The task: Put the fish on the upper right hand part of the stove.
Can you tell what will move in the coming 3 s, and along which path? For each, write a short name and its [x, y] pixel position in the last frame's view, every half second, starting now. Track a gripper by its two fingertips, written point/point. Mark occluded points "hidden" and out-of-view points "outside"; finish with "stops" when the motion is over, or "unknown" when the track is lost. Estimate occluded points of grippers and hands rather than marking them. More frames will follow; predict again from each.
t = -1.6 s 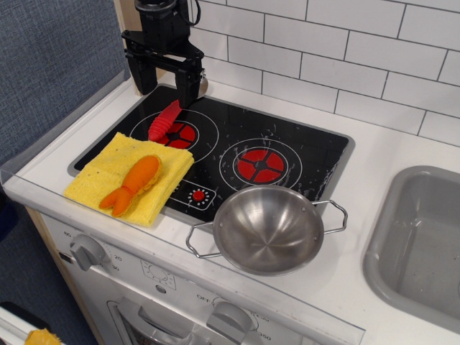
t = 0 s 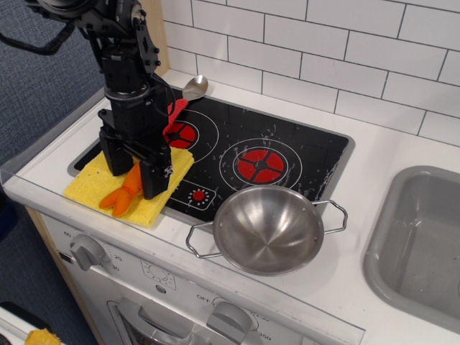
orange plush fish: [132, 185] [178, 163] [224, 141] [265, 133] [272, 140] [275, 142] [275, 142]
black robot gripper: [119, 174]/[153, 197] [167, 156]/[198, 173] [215, 138]/[244, 150] [257, 130]/[284, 141] [253, 123]/[288, 137] [243, 104]/[286, 122] [239, 103]/[282, 121]

